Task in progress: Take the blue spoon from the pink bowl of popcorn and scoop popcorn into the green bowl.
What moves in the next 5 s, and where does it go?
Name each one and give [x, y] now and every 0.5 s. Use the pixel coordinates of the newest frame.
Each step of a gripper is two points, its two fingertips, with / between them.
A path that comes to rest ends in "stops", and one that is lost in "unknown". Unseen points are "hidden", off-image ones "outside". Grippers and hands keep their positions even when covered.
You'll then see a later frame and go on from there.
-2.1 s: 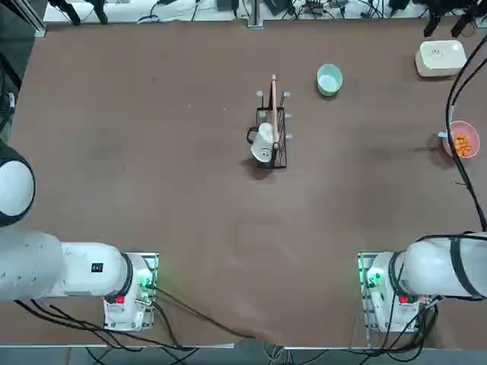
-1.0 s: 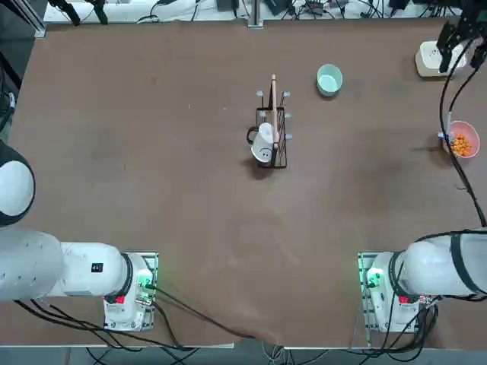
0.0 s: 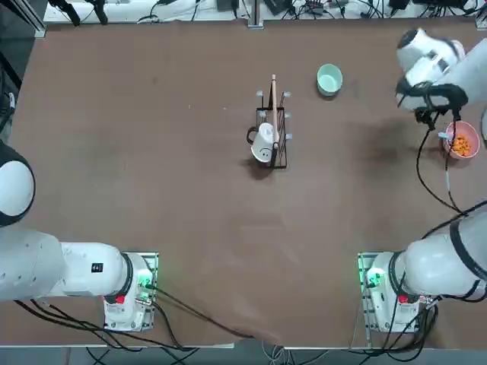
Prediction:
right gripper: [432, 129]/[458, 121] [431, 137]/[454, 127] [433, 141]/[451, 131] [436, 140]/[449, 133] [440, 139]/[446, 134] [442, 138]/[447, 134] [443, 137]/[447, 133] [437, 123]/[441, 119] [427, 106]/[431, 103] [388, 85]/[392, 81] [355, 73]/[358, 70]

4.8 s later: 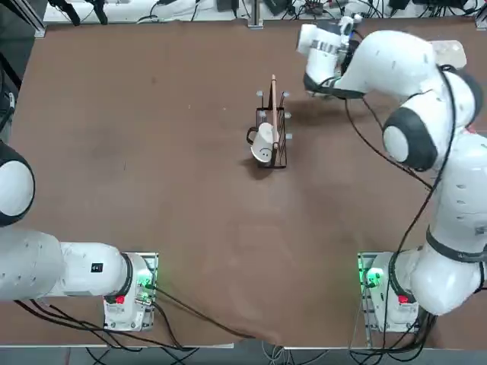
blue spoon: hidden hidden hidden hidden hidden [331, 82] [366, 77] [407, 92] hidden [456, 132] [455, 139]
right gripper: [368, 74]/[372, 71] [344, 72]/[348, 69] [331, 72]/[335, 69] [329, 73]/[332, 70] [327, 73]/[331, 70] [327, 73]/[332, 70] [360, 70]/[364, 67] [401, 84]/[406, 81] [437, 105]/[441, 102] [450, 126]/[455, 123] [447, 131]/[455, 128]

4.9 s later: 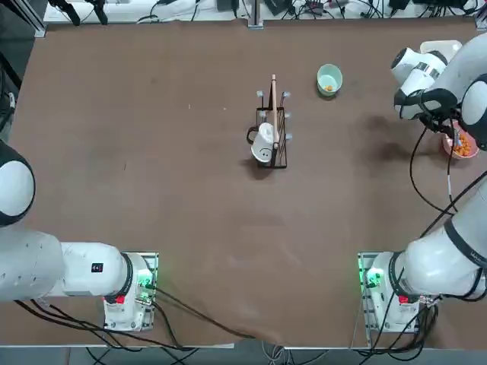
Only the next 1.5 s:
right gripper: [450, 135]/[456, 132] [439, 116]/[451, 116] [427, 97]/[446, 100] [415, 78]/[441, 84]

